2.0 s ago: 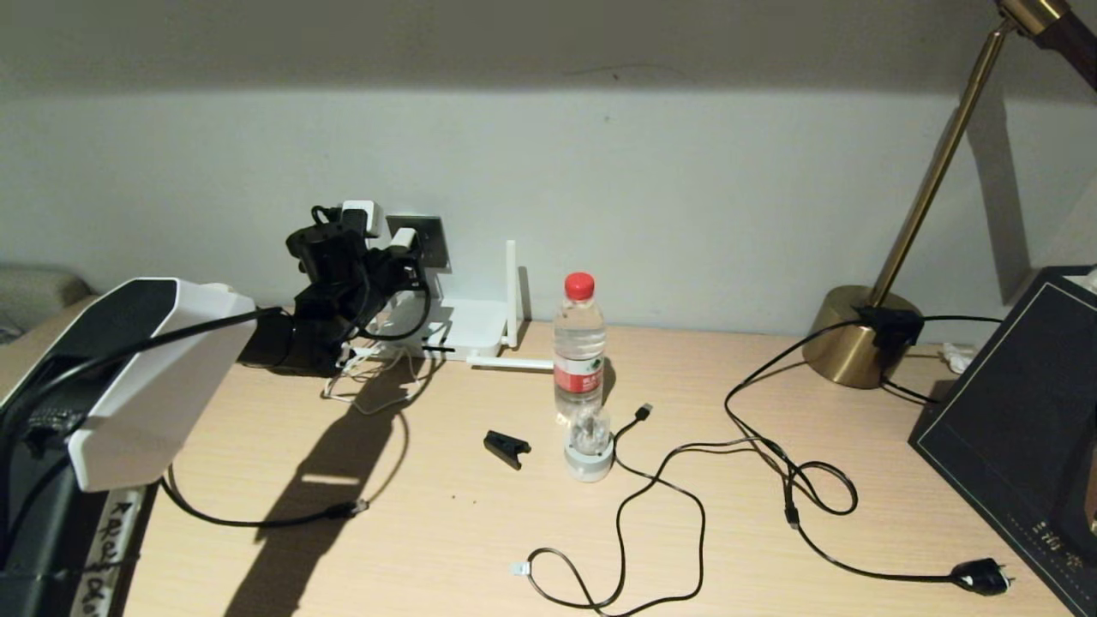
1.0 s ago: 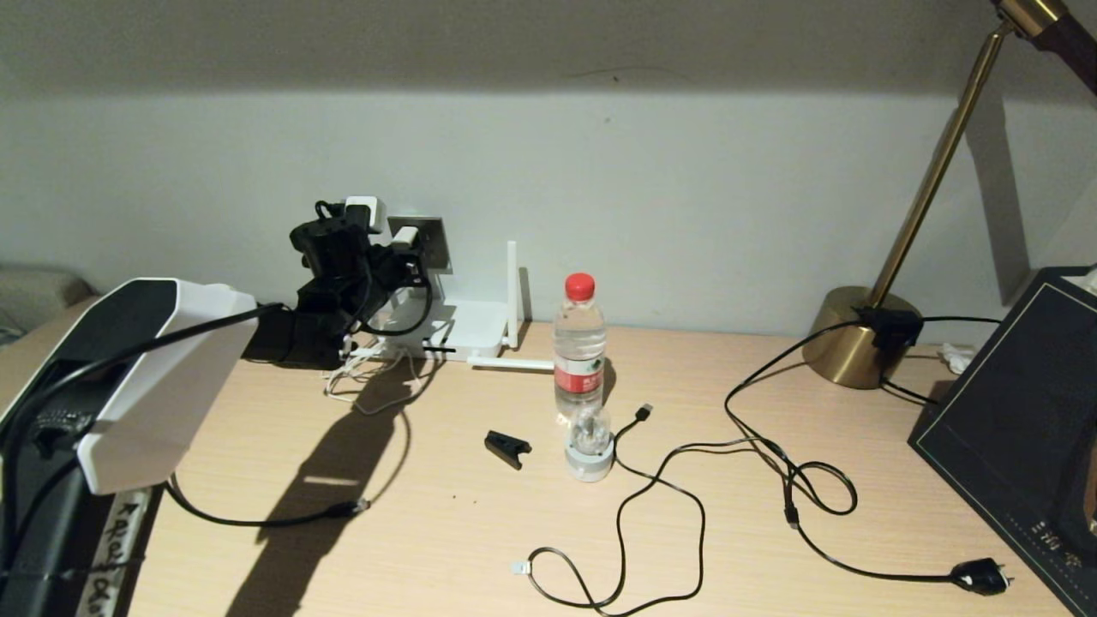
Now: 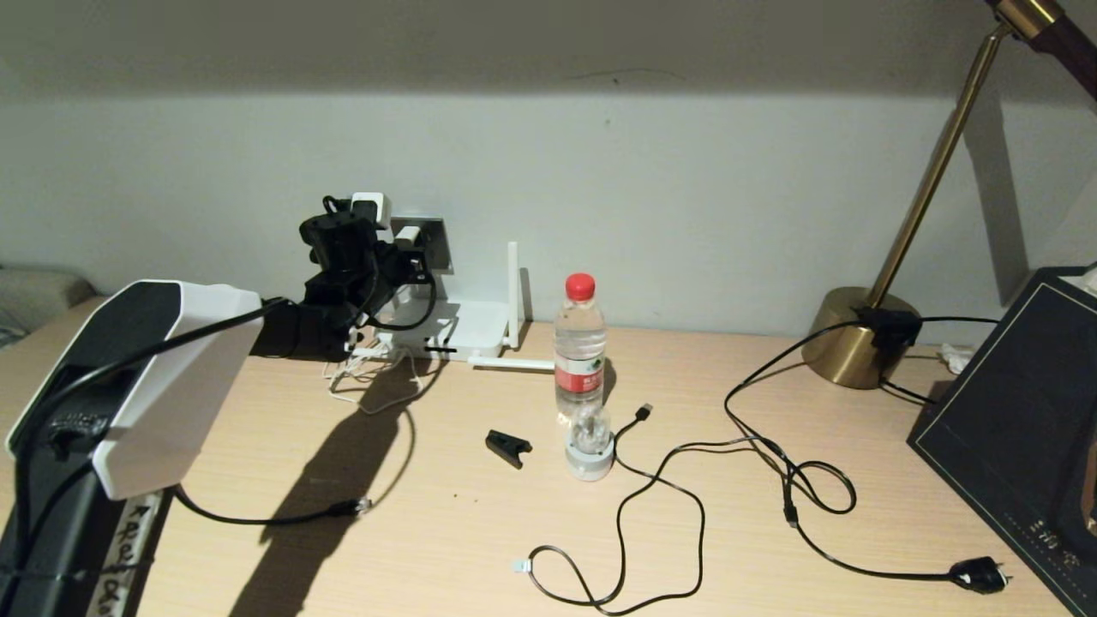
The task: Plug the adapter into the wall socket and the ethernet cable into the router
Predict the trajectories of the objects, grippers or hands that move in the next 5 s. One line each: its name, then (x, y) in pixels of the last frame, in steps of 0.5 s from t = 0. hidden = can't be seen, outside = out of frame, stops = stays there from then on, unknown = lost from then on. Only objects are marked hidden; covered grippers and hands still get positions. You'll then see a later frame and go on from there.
robot's left gripper: (414, 238) (414, 238) (414, 239) (413, 233) (423, 240) (396, 192) (339, 285) (274, 508) (304, 515) (317, 511) (319, 512)

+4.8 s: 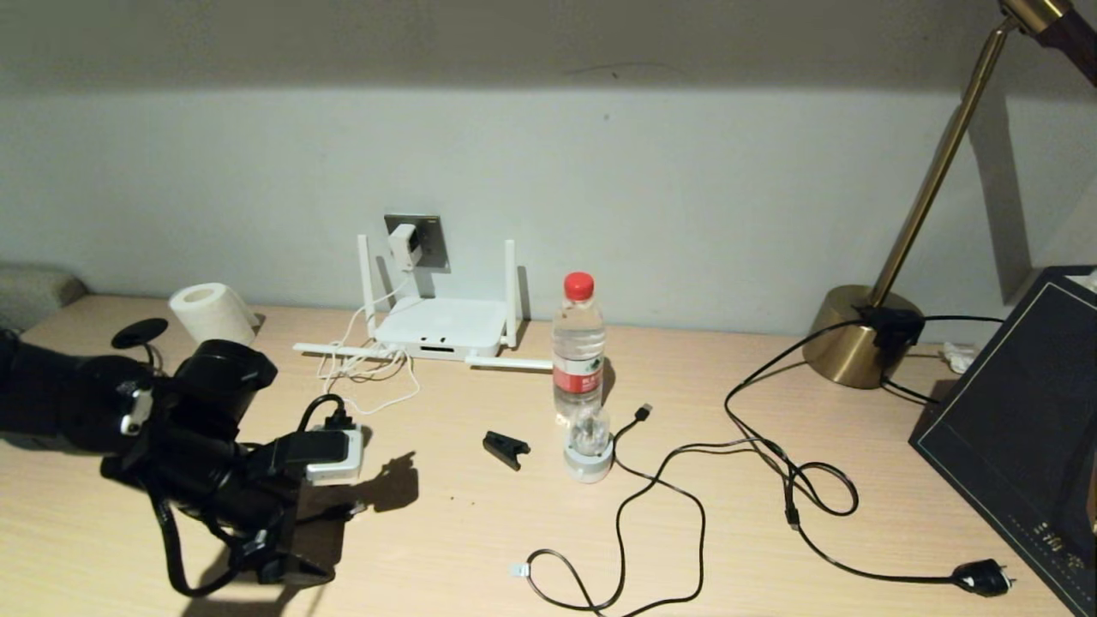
black ethernet cable: (226, 507) (228, 506) (230, 505) (235, 490) (251, 450) (267, 410) (275, 382) (284, 351) (307, 358) (318, 366) (345, 368)
robot's left gripper: (318, 510) (315, 516) (315, 518) (323, 486) (332, 442) (371, 394) (386, 366) (409, 333) (429, 342) (445, 354) (482, 356)
robot's right gripper: outside outside outside outside outside outside outside (859, 374) (672, 403) (648, 396) (639, 382)

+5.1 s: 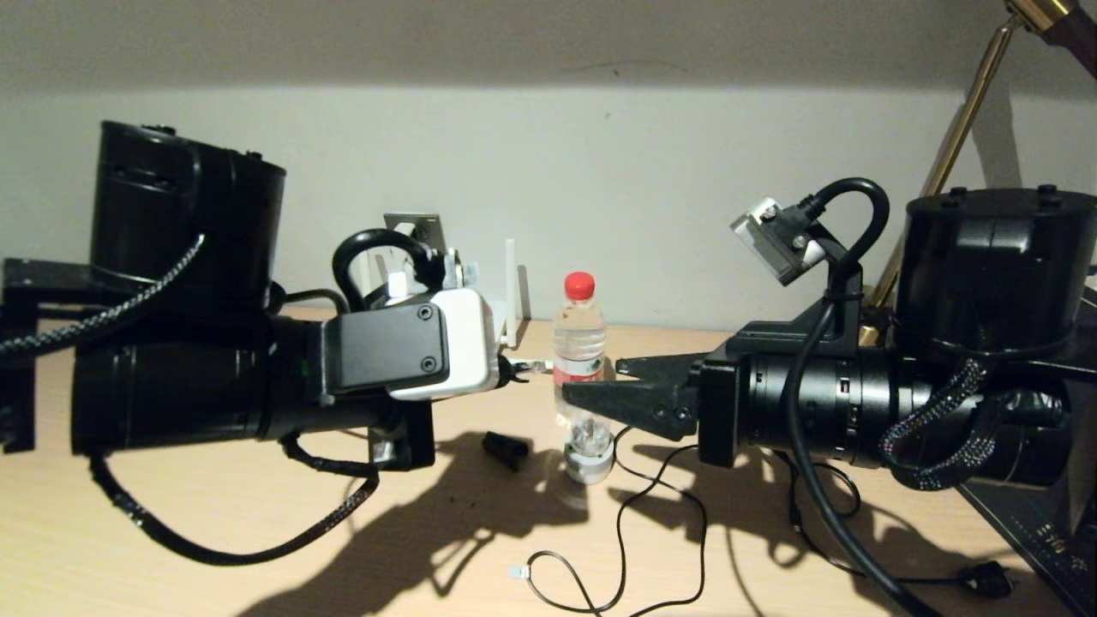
black ethernet cable: (355, 368) (364, 362) (381, 374) (403, 372) (410, 375) (409, 379) (406, 386) stops
robot's left gripper: (490, 353) (498, 347) (523, 358) (545, 354) (548, 357) (548, 361) (546, 366) (540, 368) (543, 368) stops
robot's right gripper: (637, 383) (630, 387) (630, 389) (629, 390) (626, 391) (624, 394) (626, 403) (632, 415) (624, 402) stops

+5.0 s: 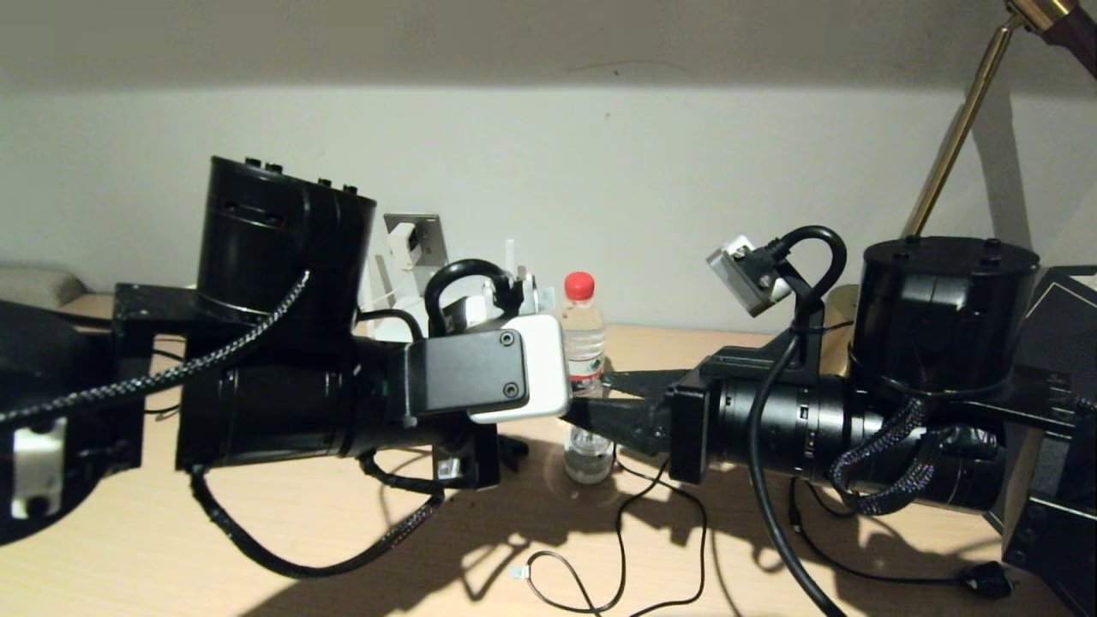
black ethernet cable: (406, 392) (407, 395) (408, 398) (406, 399) (420, 368) (410, 319) (406, 300) (403, 285) (400, 290) stops
robot's left gripper: (548, 373) (552, 378) (552, 379) (543, 371) (520, 300) (572, 230) (582, 225) (599, 174) (607, 197) (611, 202) (618, 209)
robot's right gripper: (619, 398) (618, 398) (619, 399) (625, 402) (661, 328) (694, 239) (702, 225) (710, 219) (716, 192) (702, 208) (696, 212)

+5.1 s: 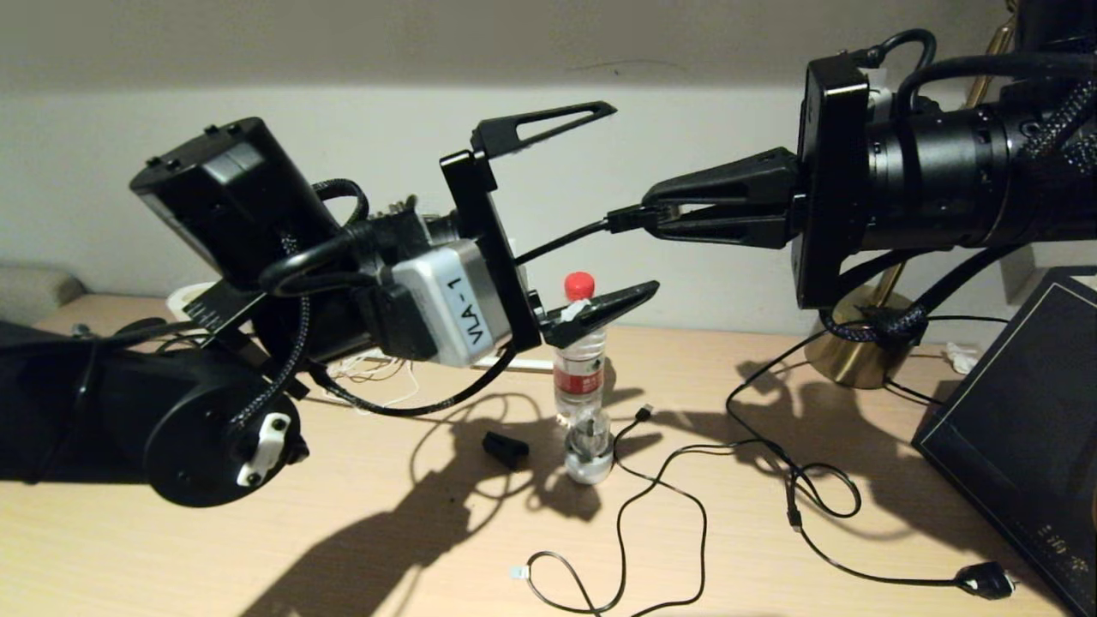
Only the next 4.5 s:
robot's left gripper: (620, 210) (619, 223) (614, 224) (615, 226) (619, 235) (630, 250) (635, 233) (638, 221) (639, 228) (639, 231)

